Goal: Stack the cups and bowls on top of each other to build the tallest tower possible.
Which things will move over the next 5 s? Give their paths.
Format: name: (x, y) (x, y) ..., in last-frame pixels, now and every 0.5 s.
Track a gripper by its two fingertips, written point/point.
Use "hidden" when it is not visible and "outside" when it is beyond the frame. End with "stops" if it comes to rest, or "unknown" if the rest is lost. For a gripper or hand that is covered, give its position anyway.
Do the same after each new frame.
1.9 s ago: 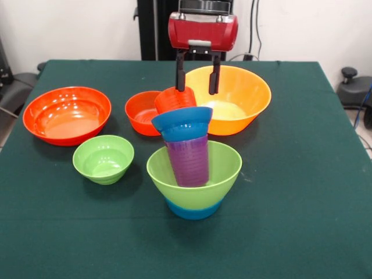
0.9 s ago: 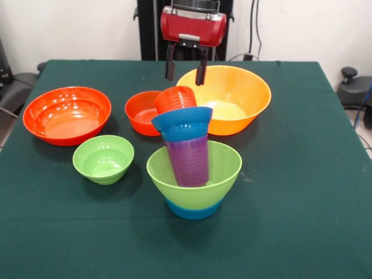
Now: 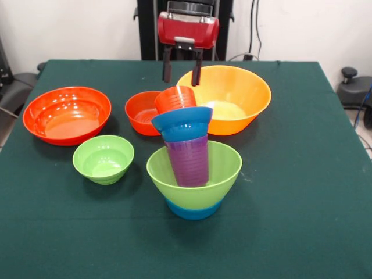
orange cup: (177, 109) (177, 109) (177, 109) (177, 109) (178, 109) (183, 110) (184, 112) (191, 119) (193, 120) (189, 121) (173, 118)
small blue bowl: (183, 124) (183, 124) (183, 124) (183, 124) (181, 125) (183, 125) (181, 127) (181, 135) (181, 136) (181, 134) (174, 132)
gripper: (196, 85)/(175, 82) (202, 91)/(181, 88) (203, 92)/(182, 90) (211, 95)/(189, 94) (217, 99)/(194, 98) (218, 104)/(195, 104) (219, 110)/(195, 110) (230, 115)/(204, 116) (235, 119)/(207, 120) (228, 121)/(201, 121) (213, 120)/(188, 118)

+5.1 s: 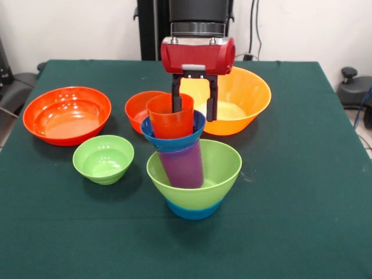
orange cup: (171, 118) (174, 119) (184, 120) (183, 120) (181, 119) (177, 115) (176, 111) stops
small blue bowl: (173, 131) (176, 132) (184, 133) (183, 134) (181, 132) (179, 129) (180, 126) (184, 125) (179, 127) (180, 126) (182, 125)
purple cup: (181, 163) (182, 163) (185, 163) (185, 163) (185, 163) (184, 162) (187, 161) stops
gripper: (212, 120)/(187, 118) (213, 119)/(188, 118) (221, 120)/(195, 120) (224, 120)/(198, 120) (223, 118)/(197, 118) (217, 111)/(192, 109) (218, 106)/(192, 103) (223, 108)/(197, 106) (226, 108)/(200, 106) (221, 95)/(195, 93) (223, 78)/(199, 76)

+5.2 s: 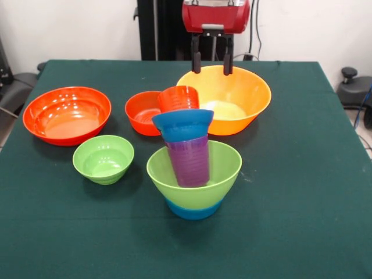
orange cup: (180, 109) (179, 109) (178, 109) (178, 109) (178, 109) (179, 109) (181, 109) (181, 111) (174, 116) (175, 124) (195, 128)
small blue bowl: (183, 125) (182, 125) (181, 126) (181, 126) (182, 125) (182, 125) (180, 126) (180, 127) (178, 132) (179, 138) (188, 137)
gripper: (227, 74)/(204, 72) (234, 72)/(211, 71) (221, 75)/(199, 73) (202, 81)/(180, 78) (198, 90)/(177, 88) (204, 100)/(182, 98) (212, 106)/(189, 104) (215, 114)/(192, 113) (210, 124)/(186, 123) (215, 134)/(189, 133) (240, 145)/(215, 144)

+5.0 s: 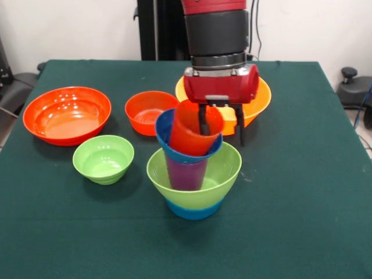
orange cup: (195, 128) (220, 121) (223, 123) (204, 122) (190, 122) (186, 122) (186, 123) (186, 126) (187, 128) (191, 126) (192, 125)
small blue bowl: (188, 137) (208, 126) (213, 127) (198, 133) (189, 137) (186, 138) (185, 138) (181, 140) (178, 140) (183, 138) (185, 137)
purple cup: (187, 166) (196, 160) (198, 160) (190, 163) (186, 165) (185, 165) (185, 165) (183, 166) (181, 166) (184, 166) (185, 165)
gripper: (240, 145)/(215, 144) (253, 139)/(228, 137) (252, 141)/(226, 138) (228, 140)/(202, 136) (210, 138)/(184, 134) (211, 139)/(185, 135) (212, 139)/(186, 135) (216, 140)/(190, 137) (223, 139)/(196, 137) (229, 137)/(202, 134) (224, 136)/(197, 134)

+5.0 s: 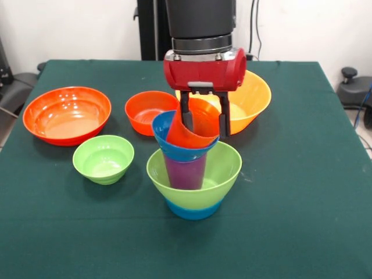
orange cup: (192, 125) (179, 128) (158, 131) (140, 131) stops
small blue bowl: (185, 137) (177, 139) (166, 141) (159, 141) stops
purple cup: (185, 165) (181, 166) (178, 166) stops
gripper: (224, 136)/(197, 134) (205, 136)/(180, 134) (209, 134)/(182, 132) (222, 129)/(194, 129) (227, 127)/(199, 126) (211, 116)/(185, 116) (162, 102)/(140, 102) (167, 95)/(146, 96) (194, 90)/(173, 94) (175, 87)/(153, 89) (139, 83)/(118, 85)

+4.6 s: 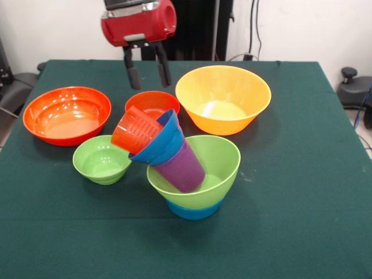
orange cup: (139, 132) (139, 132) (139, 132) (139, 132) (139, 132) (139, 132) (139, 132) (139, 132) (140, 131) (145, 128) (152, 122)
gripper: (178, 87)/(156, 90) (143, 83)/(122, 85) (137, 83)/(117, 85) (170, 82)/(150, 88) (191, 85)/(170, 92) (179, 87)/(156, 93) (160, 88)/(138, 94) (144, 92)/(123, 97) (146, 101)/(126, 106) (166, 106)/(147, 112) (185, 107)/(166, 114)

